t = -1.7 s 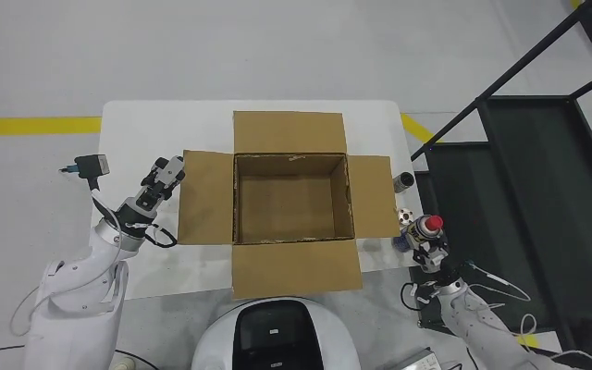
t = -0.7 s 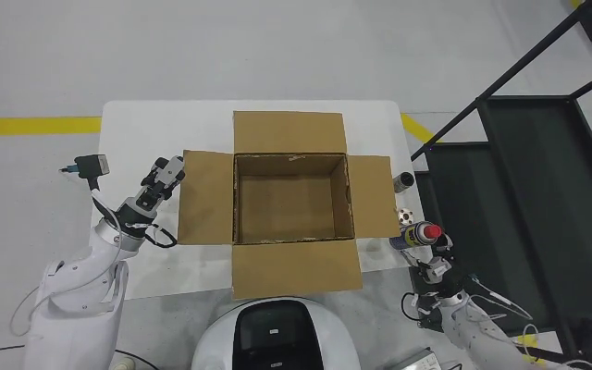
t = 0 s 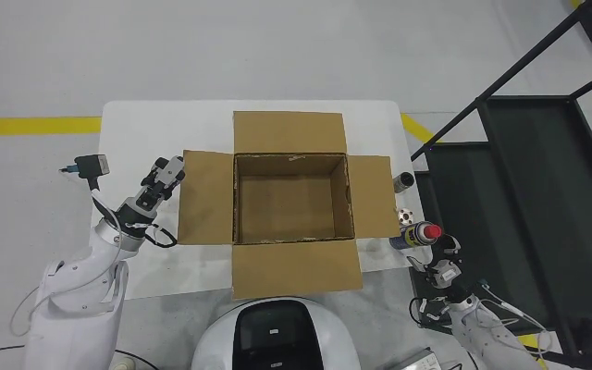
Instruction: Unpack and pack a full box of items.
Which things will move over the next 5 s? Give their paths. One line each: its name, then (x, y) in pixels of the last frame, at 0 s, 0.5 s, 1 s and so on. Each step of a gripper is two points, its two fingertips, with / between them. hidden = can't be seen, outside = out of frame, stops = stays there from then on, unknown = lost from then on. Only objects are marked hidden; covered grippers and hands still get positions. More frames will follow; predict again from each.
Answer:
blue spray can with red cap: (414, 236) (414, 236) (415, 235) (425, 238) (437, 233) (446, 222) (431, 210) (417, 200) (385, 192) (355, 186) (334, 188)
robot's right gripper: (406, 258)/(445, 233) (396, 250)/(435, 230) (391, 242)/(423, 225) (404, 237)/(422, 228) (420, 227)/(443, 215) (424, 222)/(448, 210) (411, 212)/(436, 198) (390, 203)/(415, 185) (369, 197)/(392, 176) (337, 194)/(357, 170) (323, 197)/(340, 171)

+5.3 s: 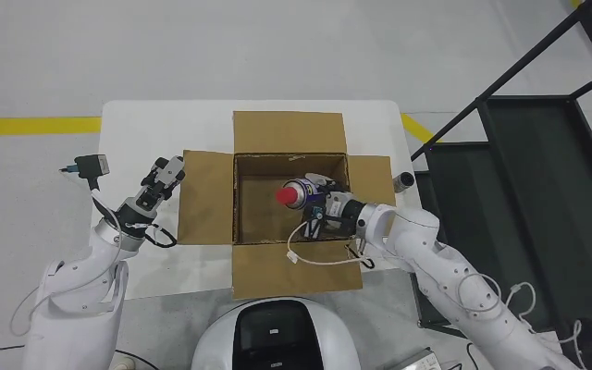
blue spray can with red cap: (302, 191) (297, 188) (297, 196) (289, 208) (285, 216) (283, 224) (281, 230) stops
robot's left gripper: (178, 160)/(180, 161) (178, 160)/(180, 161) (178, 160)/(180, 162) (177, 160)/(180, 161) (120, 199)/(136, 183) (120, 199)/(136, 183) (120, 199)/(136, 183) (120, 200)/(136, 183) (120, 199)/(136, 183) (100, 174)/(103, 155) (76, 152)/(77, 128)
robot's right gripper: (300, 207)/(306, 181) (297, 204)/(303, 177) (306, 214)/(306, 189) (298, 220)/(295, 194) (291, 233)/(288, 180) (293, 223)/(297, 169) stops

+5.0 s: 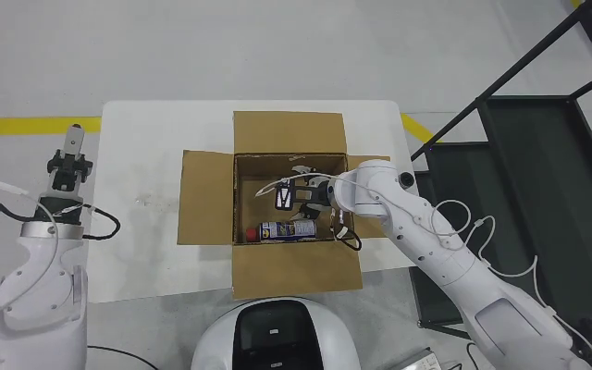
robot's right gripper: (293, 223)/(297, 169) (287, 223)/(291, 167) (328, 214)/(343, 159) (329, 215)/(345, 160) (329, 215)/(345, 160) (329, 215)/(345, 160) (329, 215)/(345, 160) (329, 215)/(345, 160) (329, 213)/(345, 157) (362, 210)/(381, 161) (362, 210)/(381, 161)

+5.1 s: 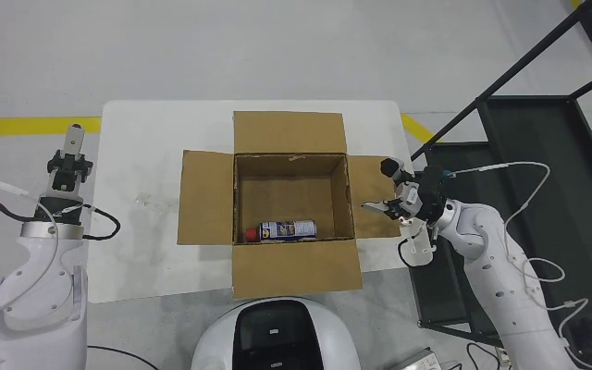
round metal part with holes: (404, 216) (404, 216) (404, 216) (404, 216) (404, 216) (405, 216) (405, 215) (407, 212) (416, 202) (422, 193) (414, 189)
robot's right gripper: (362, 210)/(381, 161) (390, 203)/(418, 170) (393, 211)/(424, 180) (408, 218)/(439, 192) (390, 228)/(418, 203) (389, 228)/(417, 205) (391, 222)/(413, 205) (397, 215)/(407, 207) (414, 204)/(425, 195) (405, 198)/(416, 186) (404, 198)/(416, 185)

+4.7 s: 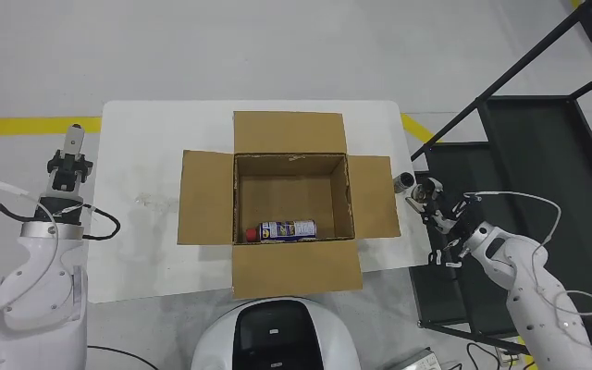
round metal part with holes: (420, 193) (411, 186) (359, 176) (346, 178) (326, 183) (307, 193) (304, 203) (302, 211) stops
robot's right gripper: (404, 198)/(416, 185) (397, 193)/(408, 179) (344, 188)/(351, 169) (344, 188)/(351, 169) (307, 196)/(310, 176) (301, 207)/(303, 190) (300, 220)/(302, 186) (313, 220)/(316, 162) (364, 204)/(382, 152) (364, 204)/(382, 153) (399, 187)/(427, 156)

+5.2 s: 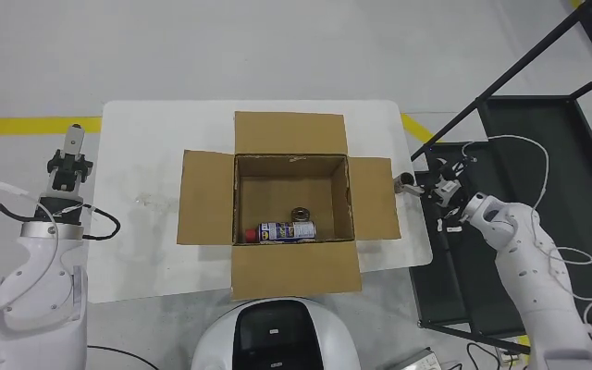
dark gray metal cylinder: (402, 182) (402, 182) (402, 182) (402, 182) (402, 181) (410, 148) (368, 160) (364, 166) (329, 169) (295, 181) (287, 190)
robot's right gripper: (401, 189)/(432, 162) (398, 189)/(430, 161) (392, 190)/(424, 169) (387, 192)/(416, 173) (392, 183)/(402, 176) (401, 153)/(411, 143) (359, 169)/(367, 153) (355, 176)/(363, 159) (330, 181)/(335, 163) (280, 197)/(281, 179) (281, 201)/(283, 186)

